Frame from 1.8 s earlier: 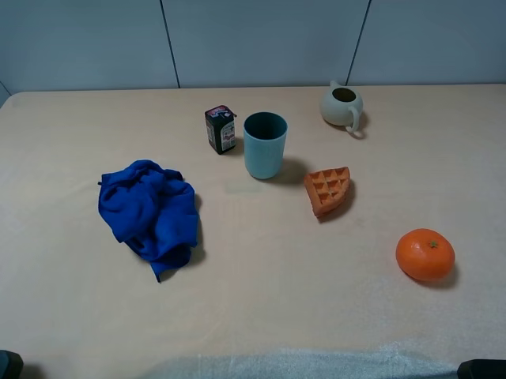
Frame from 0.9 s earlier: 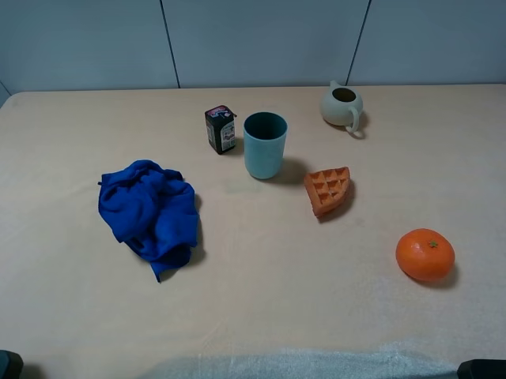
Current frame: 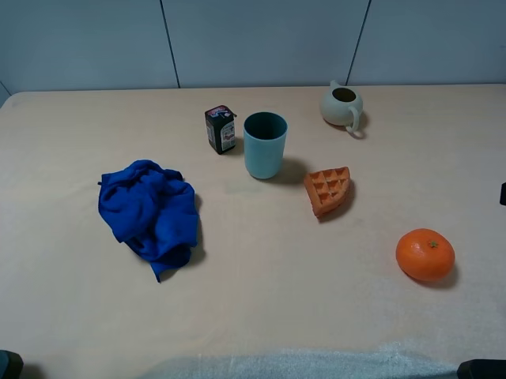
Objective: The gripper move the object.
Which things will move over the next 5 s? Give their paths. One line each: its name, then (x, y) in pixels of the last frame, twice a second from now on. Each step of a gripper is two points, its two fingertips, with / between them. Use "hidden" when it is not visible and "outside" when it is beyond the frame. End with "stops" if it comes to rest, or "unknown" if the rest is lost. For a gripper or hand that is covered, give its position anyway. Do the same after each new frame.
black gripper: (501, 201)/(504, 232) (459, 201)/(504, 235) (436, 212)/(504, 247) (427, 217)/(501, 253) (408, 223)/(481, 255) (396, 236)/(466, 264) (390, 248)/(458, 273) (388, 252)/(456, 276) (390, 251)/(453, 274) stops

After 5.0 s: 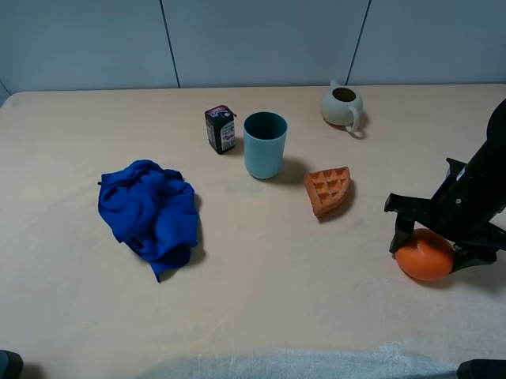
orange tangerine: (425, 255) (432, 245) (439, 224) (451, 170) (456, 115) (443, 83) (422, 69) (405, 77) (398, 88) (398, 100) (400, 101)
black gripper: (392, 251)/(451, 272) (397, 241)/(458, 263) (403, 221)/(467, 243) (414, 170)/(479, 186) (419, 120)/(485, 128) (410, 91)/(470, 92) (393, 78)/(445, 75) (379, 84)/(426, 81) (374, 94)/(417, 91) (376, 106)/(417, 103) (378, 107)/(420, 103)

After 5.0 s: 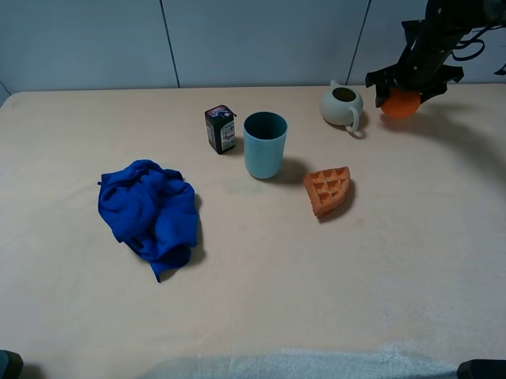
black gripper: (378, 107)/(420, 103) (375, 106)/(423, 102) (378, 100)/(428, 97) (385, 86)/(439, 84) (397, 67)/(457, 67) (406, 55)/(470, 58) outside (492, 17)/(504, 28) outside outside outside

